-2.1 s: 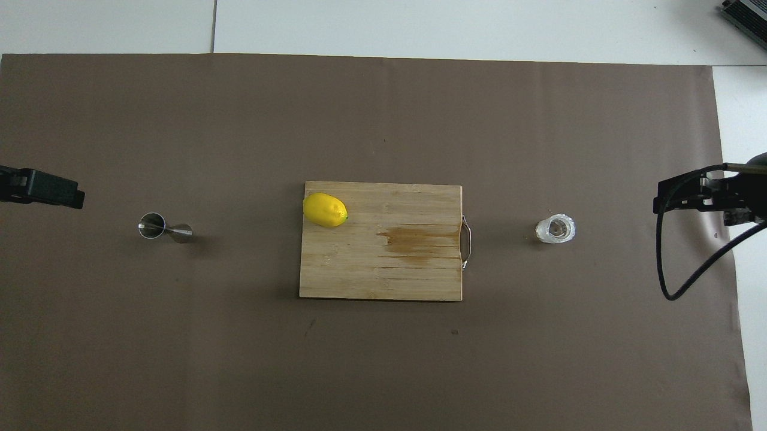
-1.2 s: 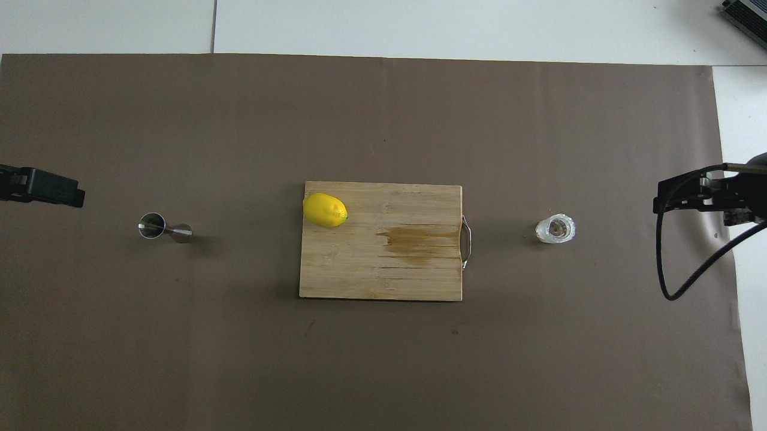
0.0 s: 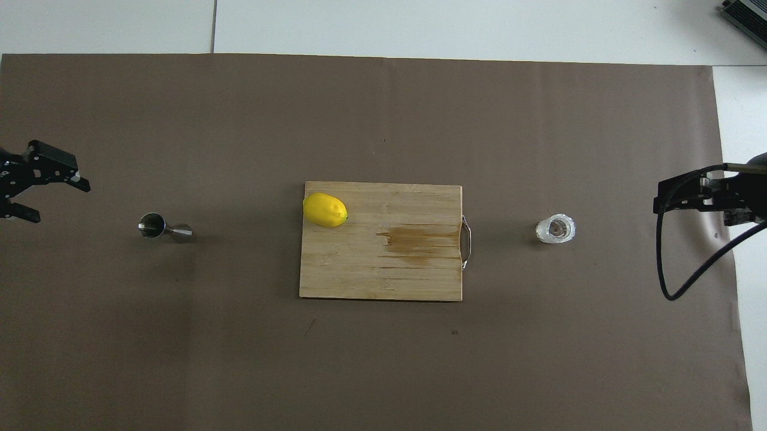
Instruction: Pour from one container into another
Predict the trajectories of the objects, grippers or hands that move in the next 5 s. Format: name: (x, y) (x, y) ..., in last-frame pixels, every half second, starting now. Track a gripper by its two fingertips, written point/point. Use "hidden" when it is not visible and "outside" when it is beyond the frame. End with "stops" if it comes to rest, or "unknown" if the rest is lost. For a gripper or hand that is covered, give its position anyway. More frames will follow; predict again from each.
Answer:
robot's left gripper: (75, 183)/(25, 212) (87, 182)/(56, 225) (106, 189)/(88, 234) (127, 195)/(117, 240) (135, 202)/(129, 247) (143, 208)/(138, 253) (147, 205)/(144, 251) (154, 205)/(152, 250) (156, 204)/(154, 249) (157, 204)/(155, 249) (161, 208)/(159, 244)

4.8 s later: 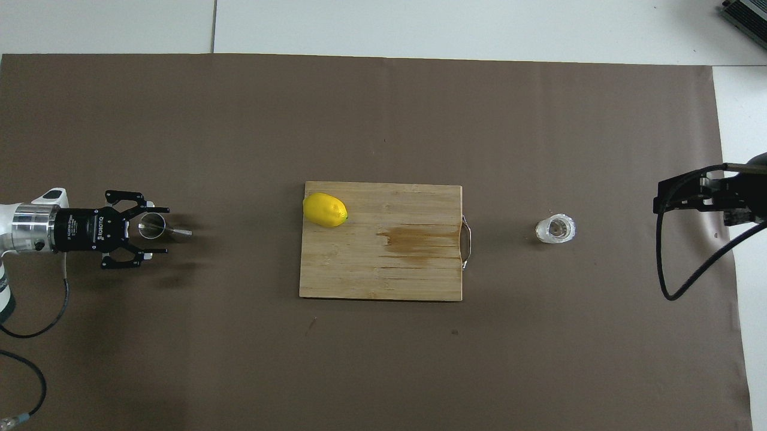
steel jigger: (165, 229) (165, 229) (157, 229) (149, 227) (150, 215) (173, 200) (246, 189) (351, 189) (382, 199) (391, 212) (397, 223)
robot's left gripper: (160, 207)/(159, 245) (163, 213)/(162, 240) (165, 223)/(165, 230) (164, 220)/(164, 225) (166, 208)/(166, 213) (186, 189)/(186, 194) (258, 179)/(258, 185) (378, 177)/(379, 183) (404, 187)/(406, 192) (408, 198)/(410, 203) (412, 209)/(414, 213)

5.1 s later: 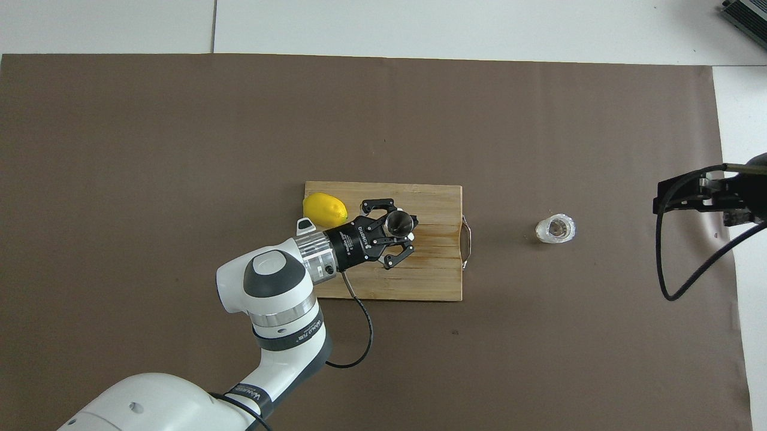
steel jigger: (398, 226) (398, 232) (400, 236) (400, 237) (394, 240) stops
robot's left gripper: (412, 211)/(415, 216) (410, 217)/(413, 224) (412, 221)/(416, 229) (408, 221)/(415, 235) (397, 210)/(414, 245) (391, 206)/(411, 245) (386, 208)/(407, 247) (381, 215)/(399, 256) (363, 210)/(378, 253) (325, 212)/(330, 258) (242, 201)/(233, 252)
robot's right gripper: (724, 218)/(658, 206) (721, 217)/(654, 207) (717, 211)/(652, 215) (692, 201)/(639, 228) (664, 206)/(621, 245) (624, 207)/(602, 254) (598, 213)/(588, 260) (588, 214)/(583, 258) (580, 212)/(578, 256) (575, 215)/(573, 256) (562, 216)/(560, 257)

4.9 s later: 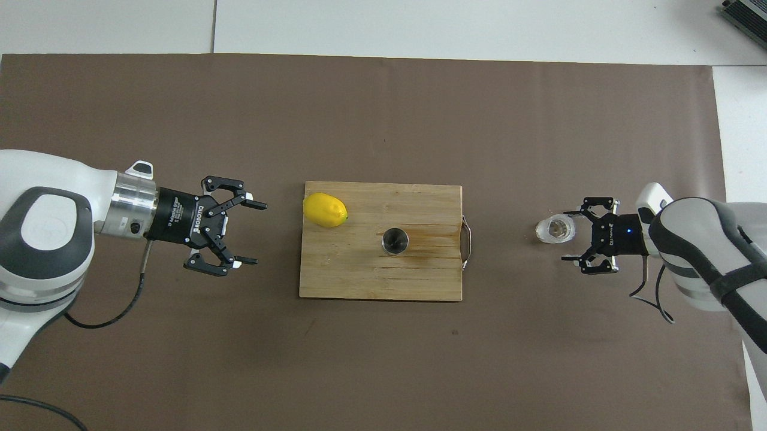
small clear glass: (555, 229) (555, 229) (555, 229) (555, 229) (555, 229) (550, 231) (536, 223) (512, 213) (479, 207) (455, 212) (437, 216)
robot's left gripper: (259, 204)/(252, 255) (198, 183)/(183, 236) (167, 190)/(128, 236) (121, 180)/(65, 213) (76, 172)/(5, 179) (76, 170)/(6, 171) (86, 170)/(15, 169) (69, 188)/outside (62, 199)/outside stops
robot's right gripper: (563, 216)/(562, 257) (558, 216)/(557, 256) (551, 216)/(550, 256) (547, 212)/(546, 253) (547, 213)/(546, 251) (542, 221)/(541, 243) (527, 214)/(525, 236) (505, 204)/(501, 227) (477, 199)/(471, 223) (455, 202)/(448, 226) (442, 206)/(434, 231)

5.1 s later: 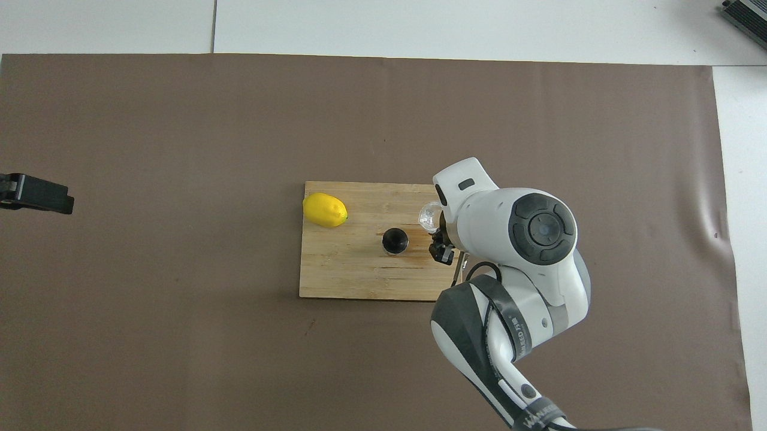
small clear glass: (435, 217) (423, 220) hidden hidden (426, 227) (422, 231) (426, 230) (429, 230) (424, 235) stops
robot's right gripper: (442, 207)/(434, 231) (433, 207)/(424, 231) (425, 211)/(417, 236) (427, 211)/(422, 236) (425, 212)/(421, 236) (423, 215)/(419, 239) (430, 213)/(426, 237) (431, 212)/(428, 236) (427, 216)/(426, 240) (425, 219)/(424, 242) (429, 215)/(427, 238)

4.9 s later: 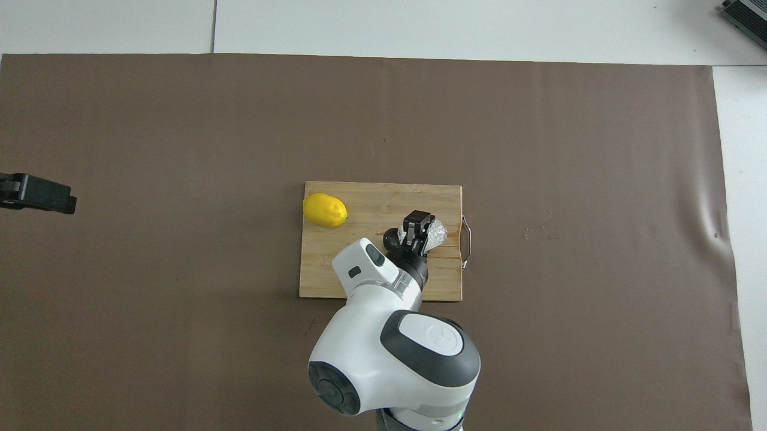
small clear glass: (424, 235) (427, 235) (427, 235) (446, 229) hidden (502, 200) (529, 204) (543, 213) (541, 223) (538, 230) (537, 232)
robot's left gripper: (60, 201)/outside (60, 201)/outside (60, 201)/outside (60, 201)/outside (63, 202)/outside (90, 210)/(18, 202) (93, 201)/(21, 193) (90, 193)/(17, 186) stops
robot's right gripper: (428, 216)/(426, 239) (432, 216)/(428, 240) (432, 217)/(425, 241) (446, 215)/(438, 239) (470, 202)/(459, 227) (506, 190)/(497, 215) (540, 193)/(534, 218) (535, 203)/(531, 227) (534, 212)/(531, 235) (528, 221)/(526, 244) (531, 212)/(528, 253)

